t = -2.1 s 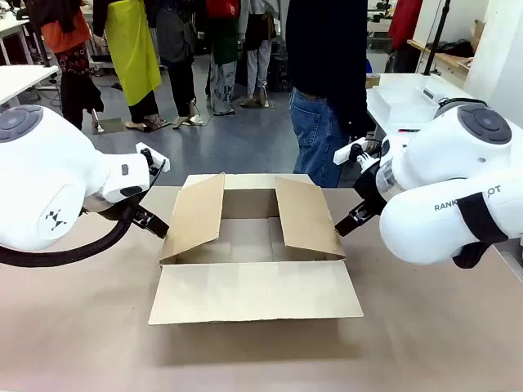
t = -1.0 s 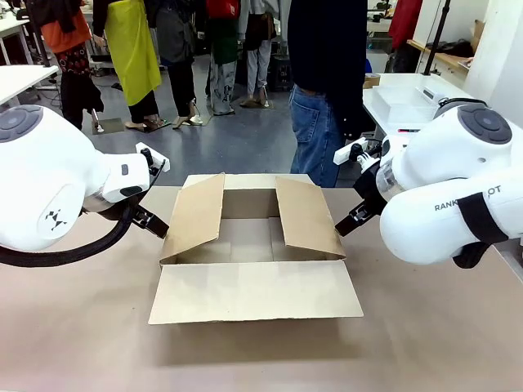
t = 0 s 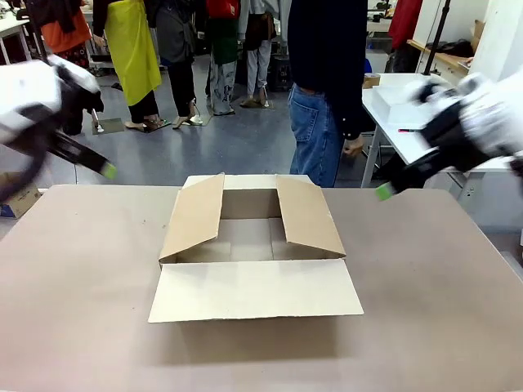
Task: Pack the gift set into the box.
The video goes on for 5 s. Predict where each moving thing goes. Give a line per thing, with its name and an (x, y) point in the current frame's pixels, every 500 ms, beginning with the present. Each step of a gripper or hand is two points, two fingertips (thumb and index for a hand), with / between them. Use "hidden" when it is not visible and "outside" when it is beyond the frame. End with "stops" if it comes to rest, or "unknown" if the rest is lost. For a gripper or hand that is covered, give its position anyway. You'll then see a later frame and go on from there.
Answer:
red and black pen: (414, 131) (414, 131) (414, 131) hidden hidden hidden (405, 111) (402, 119) stops
hand on the left: (360, 151)/(351, 157) (366, 134)/(358, 143) (415, 125)/(424, 129) (422, 128)/(435, 134) (419, 113)/(429, 118) (414, 104)/(422, 107) (409, 106)/(417, 107) (419, 109)/(427, 112) (472, 113)/(481, 115) (471, 119)/(481, 123) (466, 106)/(475, 106)
robot's left gripper: (111, 173)/(81, 157) (41, 188)/(43, 182) outside outside/(18, 227) (71, 197)/(81, 193) (140, 200)/(138, 191) (203, 176)/(167, 172) (238, 179)/(195, 177) (256, 197)/(212, 194) (251, 204)/(208, 200) (243, 212)/(202, 205)
robot's right gripper: (404, 182)/(380, 194) outside outside outside (447, 162)/(419, 155) (388, 177)/(354, 182) (397, 171)/(363, 174) (406, 206)/(379, 192) (414, 216)/(387, 196) stops

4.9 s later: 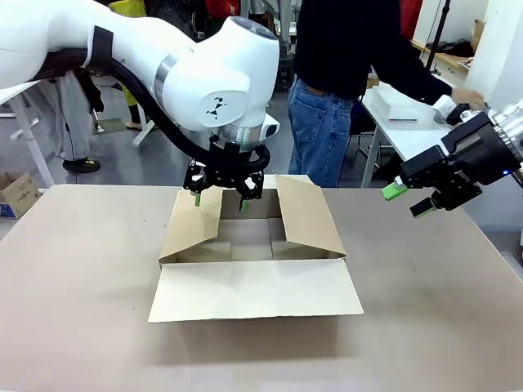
grey CAMPUS pencil case: (462, 112) (462, 112) (462, 112) (462, 112) (469, 89) (417, 87) (413, 95) (410, 102) (410, 102) (410, 102) hidden
white pen with black cap: hidden (406, 102) (403, 116) (404, 118) (404, 118) (404, 118) (404, 118) (404, 118) (404, 118) (404, 118) hidden
small white rectangular device: hidden (430, 96) (430, 96) hidden (430, 96) (430, 96) (430, 96) (430, 96) (434, 86) (449, 49) hidden
hand on the left: (479, 107)/(488, 107) (413, 100)/(422, 100) (415, 108)/(423, 110) (458, 103)/(467, 103) (463, 89)/(469, 85) (424, 84)/(431, 84) (428, 87)/(436, 88) (438, 86)/(447, 88) (439, 86)/(451, 88) (454, 53)/(463, 56) outside
robot's left gripper: (242, 211)/(201, 204) (250, 211)/(208, 205) (245, 213)/(204, 207) (236, 213)/(195, 208) (218, 208)/(177, 203) (190, 191)/(147, 188) (162, 191)/(119, 195) (142, 208)/(103, 215) (148, 207)/(115, 214) stops
robot's right gripper: (413, 214)/(386, 196) (413, 214)/(386, 196) (413, 214)/(386, 196) (413, 214)/(386, 196) (413, 214)/(386, 196) (413, 214)/(386, 196) (413, 214)/(386, 196) (413, 214)/(386, 196) (413, 214)/(386, 196) (355, 196)/(314, 191) (321, 198)/(274, 200)

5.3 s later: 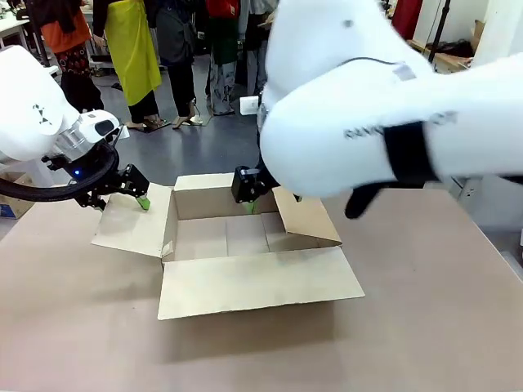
white plastic basket: hidden hidden hidden hidden hidden hidden hidden hidden (341, 101) (322, 100) (279, 120)
grey CAMPUS pencil case: hidden hidden hidden hidden hidden hidden hidden hidden (349, 98) (326, 98) (284, 120)
hand on the left: outside outside outside outside (381, 65)/(391, 69) outside outside outside (299, 83)/(301, 97) (276, 78)/(271, 92) (233, 91)/(219, 99)
hand on the right: outside outside outside outside outside outside outside outside (375, 85)/(384, 91) (365, 85)/(372, 94) (339, 106)/(345, 120)
robot's right gripper: (296, 200)/(250, 209) (300, 199)/(260, 209) (293, 198)/(253, 207) (299, 204)/(259, 212) (306, 203)/(268, 213) (324, 192)/(285, 205) (358, 176)/(316, 186) (399, 208)/(357, 202) (399, 218)/(357, 210) stops

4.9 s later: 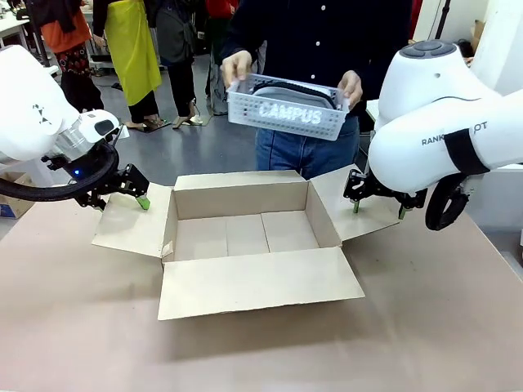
white plastic basket: (288, 107) (254, 171) (248, 229) (248, 229) (248, 229) (248, 229) (248, 229) (248, 229) (248, 229) hidden hidden
grey CAMPUS pencil case: (292, 105) (258, 177) (254, 242) (254, 242) (254, 242) (254, 242) (254, 242) (254, 242) (254, 242) hidden hidden
red and black pen: hidden (207, 169) (195, 240) (195, 240) (195, 240) (195, 240) (195, 240) hidden hidden hidden hidden
small white rectangular device: (306, 90) (273, 150) (259, 212) (259, 212) (259, 212) (259, 212) (259, 212) (259, 212) (259, 212) hidden hidden
hand on the left: (244, 78)/(230, 87) (201, 143)/(185, 154) (207, 214)/(176, 233) (239, 183)/(225, 195) outside outside (141, 170)/(158, 189) (174, 186)/(178, 200) (180, 228)/(165, 259) (193, 222)/(172, 252) (210, 204)/(187, 225)
hand on the right: (346, 93)/(351, 109) (315, 153)/(325, 167) (302, 196)/(314, 220) (314, 181)/(325, 193) (318, 178)/(327, 187) (330, 174)/(332, 185) (358, 166)/(341, 180) (317, 167)/(306, 184) (303, 166)/(303, 187) (301, 182)/(308, 204) (300, 203)/(313, 226)
robot's left gripper: (147, 207)/(112, 213) (147, 207)/(112, 213) (147, 207)/(112, 213) (147, 207)/(112, 213) (91, 171)/(74, 186) (5, 168)/(29, 203) stops
robot's right gripper: (400, 216)/(358, 208) (400, 216)/(358, 208) (400, 216)/(358, 208) (400, 216)/(358, 208) (425, 200)/(383, 185) (481, 248)/(461, 205) stops

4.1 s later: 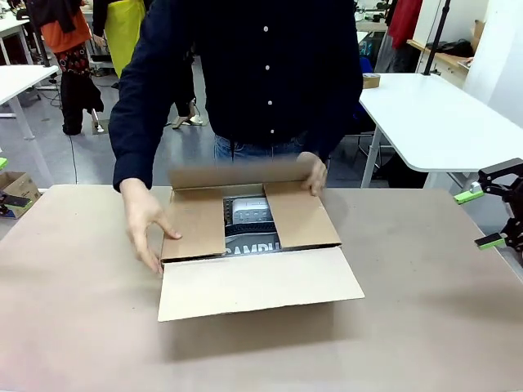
hand on the left: (179, 237)/(161, 274) (196, 218)/(175, 246) (214, 200)/(190, 219) (228, 185)/(201, 198) stops
hand on the right: (302, 166)/(304, 187) (301, 186)/(309, 209) (299, 207)/(314, 230) (297, 219)/(317, 243) (293, 197)/(312, 219) (292, 189)/(310, 209) stops
robot's left gripper: (5, 168)/(28, 203) (5, 168)/(28, 203) (5, 168)/(28, 203) (6, 169)/(29, 203) (26, 171)/(48, 202) (28, 171)/(53, 196) (121, 204)/(154, 198) (151, 198)/(181, 185) (194, 205)/(215, 177) (199, 210)/(215, 183) (219, 228)/(228, 200)
robot's right gripper: (479, 245)/(458, 202) (479, 245)/(458, 202) (479, 245)/(458, 202) (478, 245)/(457, 202) (445, 227)/(422, 190) (431, 225)/(408, 195) (305, 198)/(286, 196) (289, 180)/(275, 188) (277, 167)/(278, 188) (270, 179)/(273, 204) (276, 203)/(277, 228)

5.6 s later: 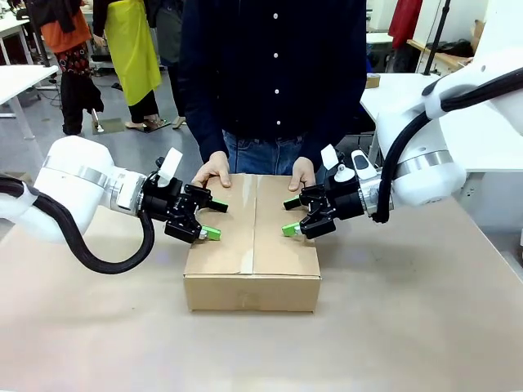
brown tape roll: (369, 81) (369, 81) (369, 81) (369, 81) (359, 70) (333, 67) (279, 107) (291, 112) (277, 127) (268, 140) (266, 144)
hand on the left: (228, 186)/(201, 198) (247, 181)/(232, 191) (266, 176)/(263, 184) (285, 171)/(294, 177) (333, 96)/(338, 104) (350, 53)/(350, 64) (268, 110)/(272, 122) (249, 69)/(253, 80) (256, 189)/(248, 197) (258, 271)/(248, 281) (252, 290)/(239, 306)
hand on the right: (292, 189)/(311, 210) (317, 153)/(333, 167) (342, 117)/(355, 125) (367, 81)/(378, 82) (365, 62)/(368, 72) (350, 60)/(341, 74) (276, 86)/(282, 101) (289, 85)/(294, 102) (273, 109)/(284, 128) (262, 131)/(275, 149) (260, 139)/(273, 155)

